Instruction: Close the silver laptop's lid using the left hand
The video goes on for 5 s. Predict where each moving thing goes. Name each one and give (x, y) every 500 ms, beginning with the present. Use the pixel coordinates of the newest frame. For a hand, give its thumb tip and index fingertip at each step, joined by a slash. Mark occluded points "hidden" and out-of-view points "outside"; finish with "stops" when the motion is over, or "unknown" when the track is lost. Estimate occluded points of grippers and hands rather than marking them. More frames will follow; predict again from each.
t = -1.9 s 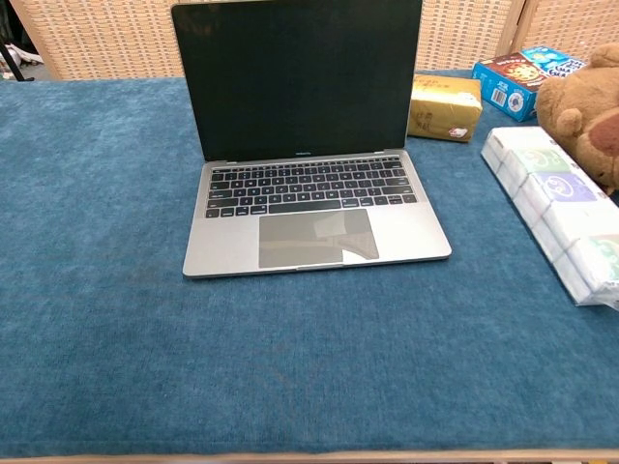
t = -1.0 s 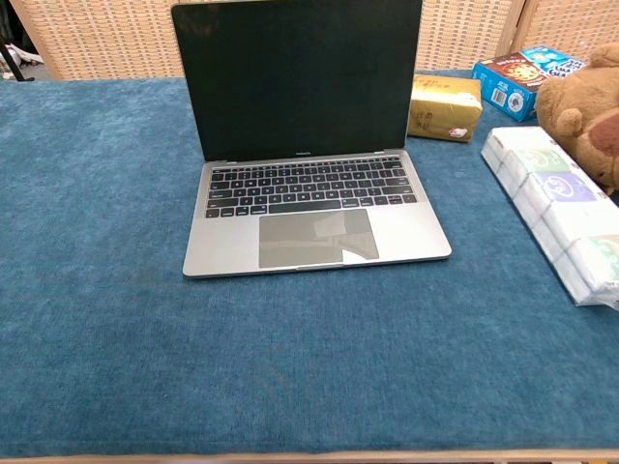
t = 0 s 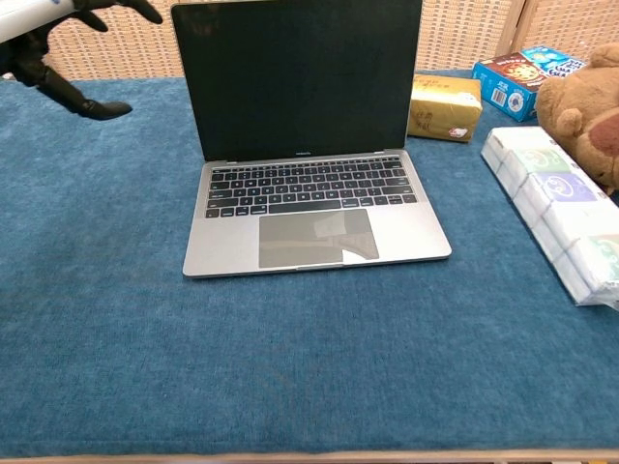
silver laptop: (307, 138) (307, 138) (307, 138) (307, 138) (307, 138) (307, 138) (306, 137) (311, 138) (313, 138) (318, 140) (323, 144)
five-fingered robot hand: (131, 108)/(161, 21) (176, 79)/(204, 0) (207, 57)/(235, 0) (231, 57)/(258, 0) (243, 70)/(271, 0) (243, 81)/(272, 3) (239, 85)/(267, 9) (251, 86)/(279, 9) (259, 93)/(290, 15) (267, 102)/(300, 22) (276, 117)/(311, 33)

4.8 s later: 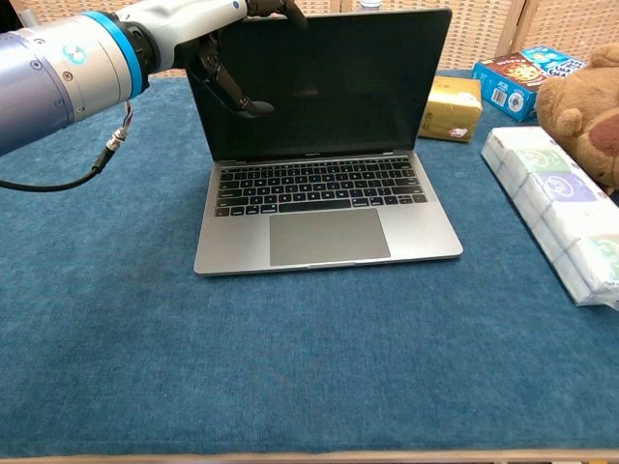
silver laptop: (321, 141) (325, 149) (326, 157) (327, 168) (330, 192) (330, 212) (331, 211) (330, 213) stops
five-fingered robot hand: (272, 108)/(306, 27) (282, 130)/(320, 43) (278, 153)/(321, 67) (273, 180)/(316, 93) (274, 223)/(321, 135) (273, 255)/(321, 165) (269, 281)/(317, 192) (256, 306)/(305, 218) (236, 327)/(281, 242) (227, 335)/(272, 251) (228, 263)/(272, 180)

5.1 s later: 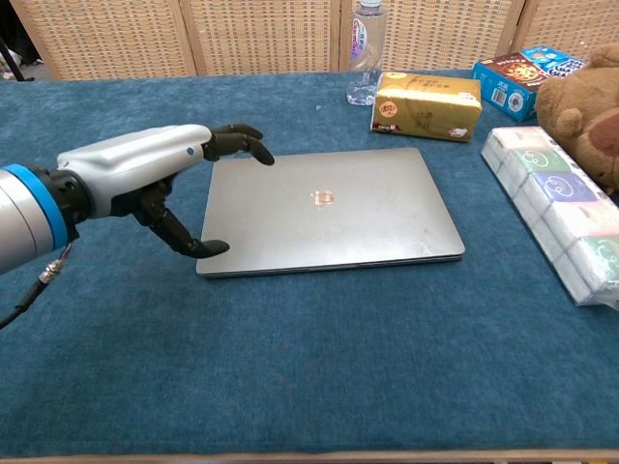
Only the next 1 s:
five-fingered robot hand: (228, 246)/(272, 163) (74, 175)/(114, 84) outside

